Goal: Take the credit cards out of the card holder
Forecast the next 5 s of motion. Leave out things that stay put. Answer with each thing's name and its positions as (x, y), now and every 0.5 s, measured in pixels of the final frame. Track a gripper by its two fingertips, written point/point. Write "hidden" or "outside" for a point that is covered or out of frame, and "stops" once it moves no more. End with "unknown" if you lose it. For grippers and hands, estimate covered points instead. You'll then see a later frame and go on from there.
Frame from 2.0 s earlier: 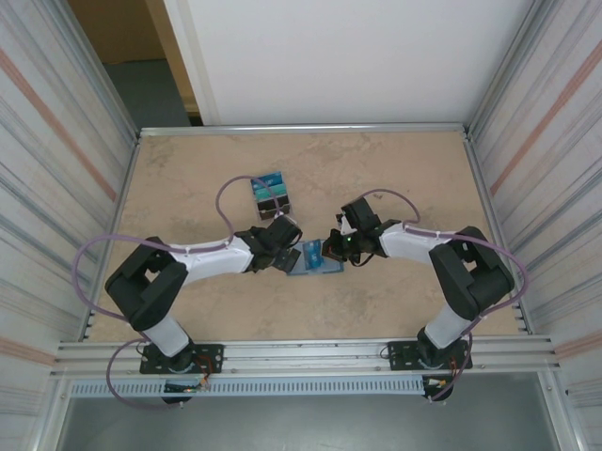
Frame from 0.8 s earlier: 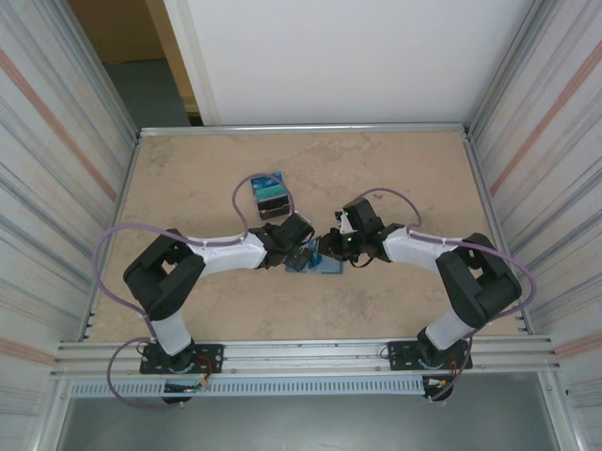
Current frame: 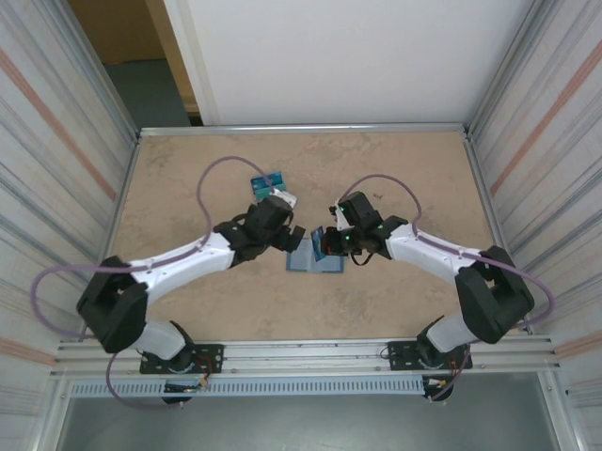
blue credit card: (319, 243) (309, 241) (307, 245) (309, 245) (304, 232) (303, 226) (306, 233) (308, 240) (311, 237) (299, 211) (275, 181)
robot's left gripper: (266, 213)/(297, 227) (269, 207)/(290, 226) (300, 233)/(304, 243) (303, 243)/(303, 244) (298, 233)/(298, 233) (296, 227)/(297, 228) (279, 201)/(290, 224) (301, 216)/(304, 233) (309, 237)/(309, 238) (291, 203)/(291, 203) (273, 177)/(274, 178)
robot's right gripper: (321, 247)/(321, 247) (314, 245)/(314, 245) (310, 249)/(310, 249) (318, 249)/(329, 236) (320, 240)/(330, 228) (310, 229)/(310, 229) (313, 236)/(313, 236) (315, 243)/(315, 242) (317, 241)/(317, 241) (319, 237)/(337, 219) (334, 222)/(360, 209)

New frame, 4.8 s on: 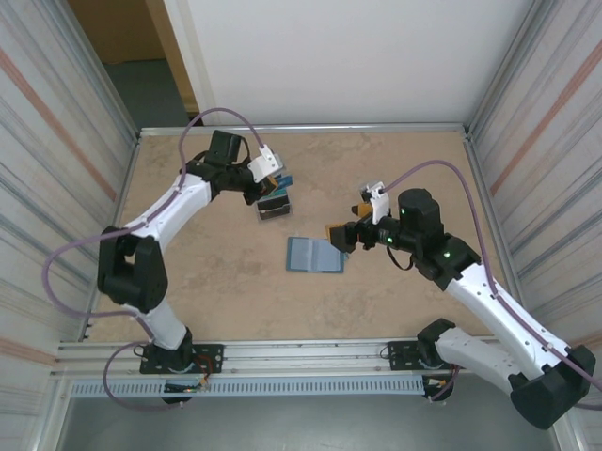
robot's left gripper: (277, 183)/(277, 183) (268, 172)/(268, 172) (268, 172)/(268, 173) (266, 171)/(268, 176) (260, 166)/(266, 177) (207, 191)/(238, 205) (189, 210)/(223, 216) (186, 208)/(219, 212) stops
robot's right gripper: (328, 226)/(352, 210) (340, 220)/(369, 210) (344, 218)/(374, 210) (347, 218)/(377, 210) (366, 210)/(400, 208) (402, 214)/(435, 225) (398, 210)/(431, 216) (407, 207)/(438, 214) (390, 208)/(420, 210) (385, 211)/(415, 209) (393, 210)/(423, 209)

